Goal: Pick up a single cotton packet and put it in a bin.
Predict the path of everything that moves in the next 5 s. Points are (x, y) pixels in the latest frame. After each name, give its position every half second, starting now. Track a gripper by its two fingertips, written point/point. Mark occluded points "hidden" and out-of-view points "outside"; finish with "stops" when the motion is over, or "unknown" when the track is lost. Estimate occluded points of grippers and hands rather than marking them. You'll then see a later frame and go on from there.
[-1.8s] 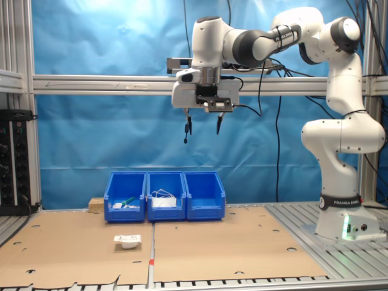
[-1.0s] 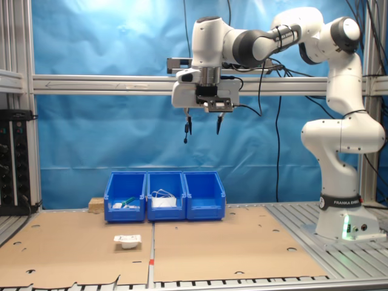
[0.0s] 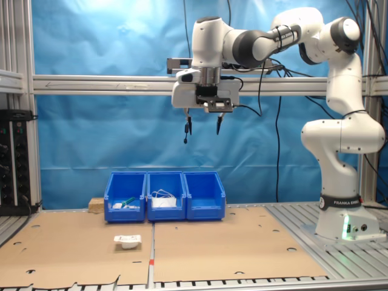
gripper: (191, 134)/(217, 134) (191, 135)/(216, 135) (180, 143)/(205, 142) (168, 140)/(193, 139) (161, 137)/(186, 137) (160, 141)/(185, 141) (159, 148)/(185, 147) (157, 157)/(183, 156) (147, 184)/(173, 182) (138, 212)/(164, 210) (115, 216)/(142, 216)

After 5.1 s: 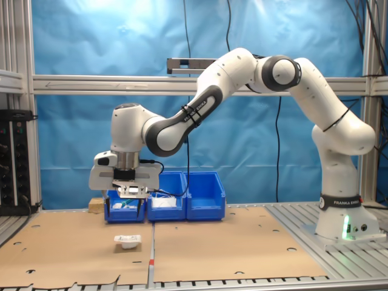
white cotton packet: (128, 241) (128, 241) (128, 241) (129, 241) (133, 241) (134, 241) stops
gripper: (111, 215)/(137, 216) (106, 228)/(133, 229) (114, 241)/(140, 239) (116, 239)/(141, 237) (121, 242)/(146, 239) (123, 244)/(147, 240) stops

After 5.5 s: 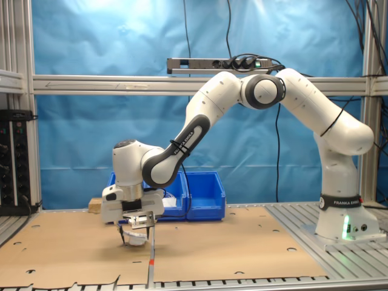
white cotton packet: (136, 238) (135, 234) (135, 234) (135, 228) (136, 197) (138, 167) (148, 145) (170, 140) (189, 138) (193, 135) (196, 133)
gripper: (124, 242)/(149, 238) (131, 241)/(142, 239) (135, 240)/(138, 240) (135, 240)/(138, 239) (133, 226)/(137, 225) (128, 174)/(132, 174) (147, 148)/(150, 148) (169, 141)/(172, 141) (188, 144)/(191, 144) (193, 141)/(196, 141) (196, 139)/(199, 139)

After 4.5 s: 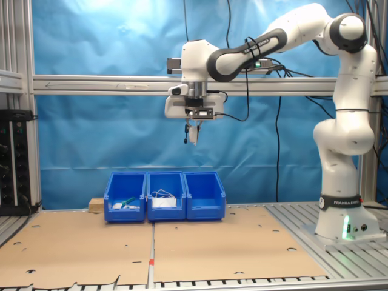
white cotton packet: (193, 135) (196, 133) (199, 132) (201, 136) (201, 138) (201, 139) (201, 139) (199, 138) (197, 138) (198, 159) (199, 181)
gripper: (193, 141)/(196, 141) (196, 139)/(199, 139) (200, 139)/(203, 139) (201, 143)/(204, 143) (202, 145)/(204, 145) (201, 145)/(204, 145) (202, 145)/(205, 145) (199, 144)/(201, 144) (196, 143)/(199, 143) (191, 142)/(203, 144) (187, 142)/(206, 144)

